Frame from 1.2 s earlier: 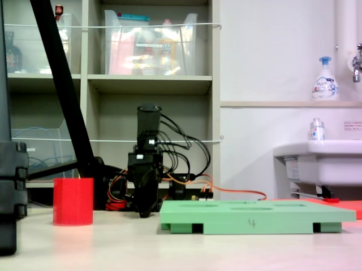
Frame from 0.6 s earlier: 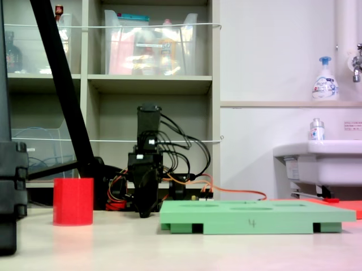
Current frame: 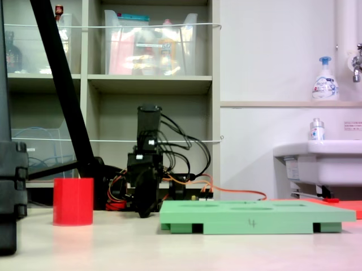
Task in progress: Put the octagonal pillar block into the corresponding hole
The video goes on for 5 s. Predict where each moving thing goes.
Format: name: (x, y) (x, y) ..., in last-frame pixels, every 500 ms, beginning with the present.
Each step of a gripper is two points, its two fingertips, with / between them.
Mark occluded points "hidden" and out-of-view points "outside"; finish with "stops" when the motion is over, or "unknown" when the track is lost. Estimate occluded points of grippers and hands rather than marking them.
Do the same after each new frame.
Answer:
red octagonal block: (74, 202) (74, 202) (74, 202) (74, 202) (74, 201) (75, 196) (76, 192) (88, 187) (142, 179) (196, 171) (199, 177)
black robot gripper: (143, 215)/(144, 217) (109, 205)/(143, 216) (87, 155)/(139, 177) (62, 145)/(123, 182) (42, 166)/(104, 197) (48, 170)/(104, 193) (54, 175)/(105, 189) (70, 177)/(116, 183) (122, 170)/(168, 175) (175, 163)/(221, 167) (178, 169)/(225, 174)

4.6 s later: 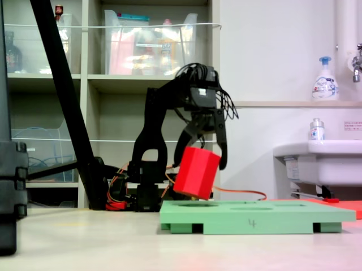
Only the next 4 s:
red octagonal block: (197, 173) (199, 178) (202, 190) (203, 193) (199, 199) stops
black robot gripper: (176, 165)/(222, 169) (179, 170)/(225, 175) (181, 180)/(227, 187) (180, 184)/(226, 192) (168, 168)/(225, 192) (158, 177)/(202, 198) (150, 194)/(174, 207) (141, 211)/(145, 215) (139, 215)/(139, 217)

